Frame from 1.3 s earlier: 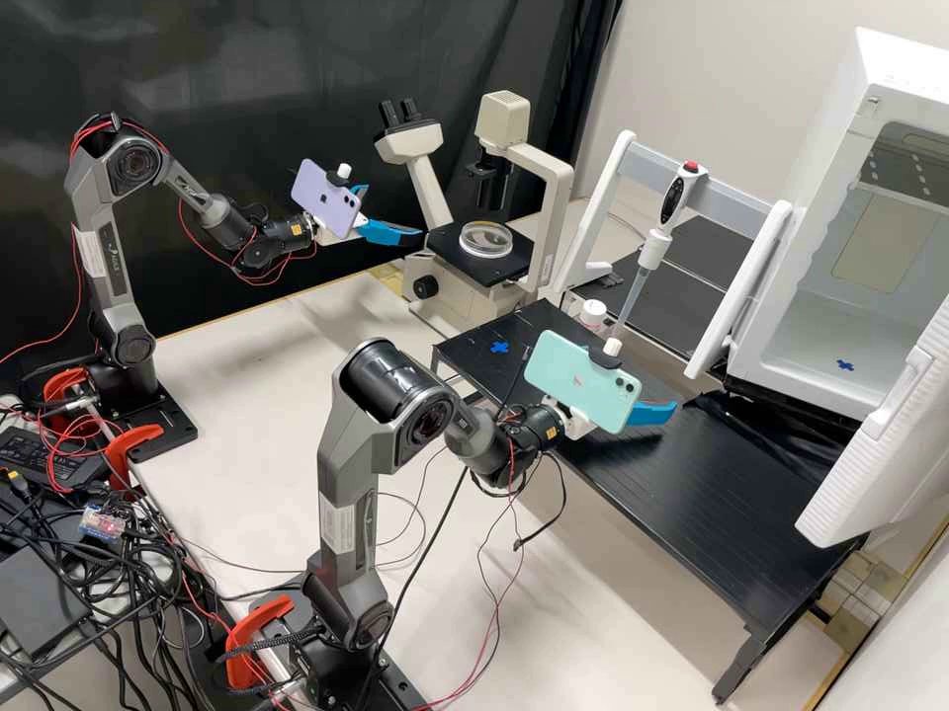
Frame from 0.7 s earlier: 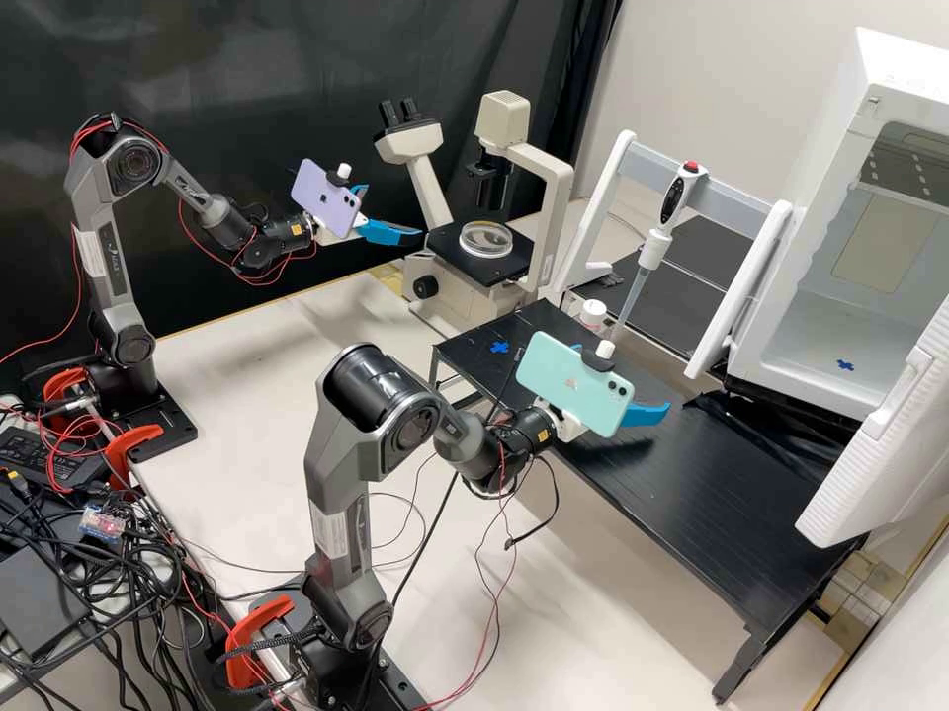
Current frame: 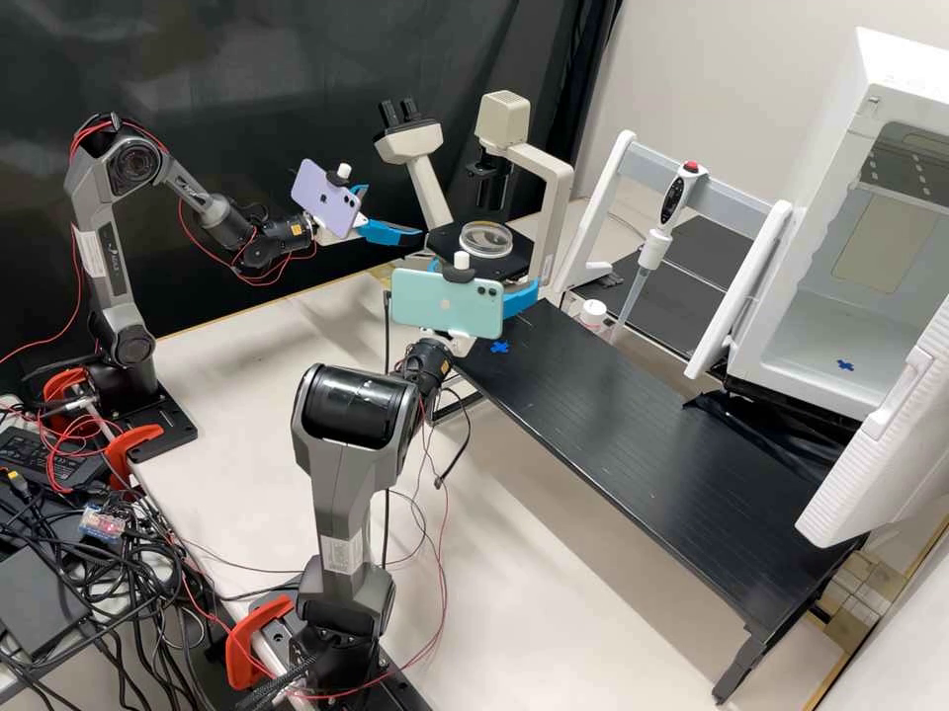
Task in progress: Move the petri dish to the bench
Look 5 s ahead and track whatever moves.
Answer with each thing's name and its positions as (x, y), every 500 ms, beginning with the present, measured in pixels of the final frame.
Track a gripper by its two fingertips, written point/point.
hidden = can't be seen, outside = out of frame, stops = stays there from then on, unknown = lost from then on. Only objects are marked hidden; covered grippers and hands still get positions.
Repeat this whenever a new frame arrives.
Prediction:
clear petri dish: (486, 238) (486, 238) (486, 238) (486, 238) (486, 238) (486, 238) (486, 238) (486, 238) (484, 240) (480, 242) (475, 255)
robot's right gripper: (539, 285)/(442, 262) (503, 236)/(408, 227) (511, 238)/(423, 226) (528, 235)/(444, 219) (522, 246)/(440, 228) (512, 249)/(466, 235) (509, 258)/(462, 244) (509, 258)/(463, 244) (510, 262)/(464, 248) (504, 266)/(456, 253) (490, 268)/(439, 256)

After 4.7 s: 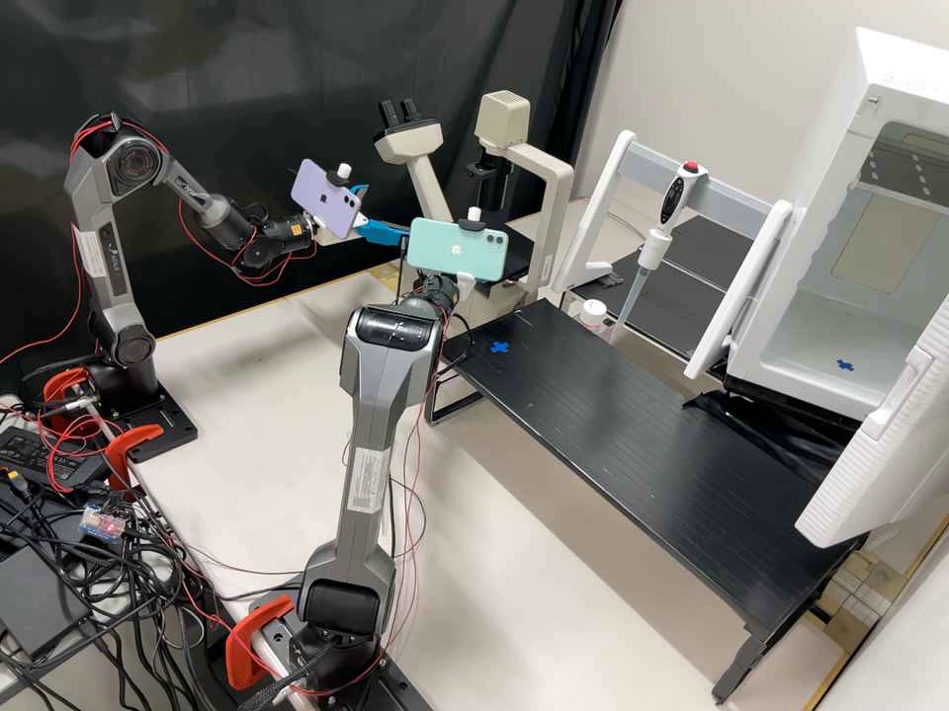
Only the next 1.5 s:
clear petri dish: (479, 243) (472, 262) (493, 311) (491, 338)
robot's right gripper: (500, 263)/(451, 251) (498, 272)/(444, 260) (522, 339)/(469, 321) (526, 353)/(472, 333)

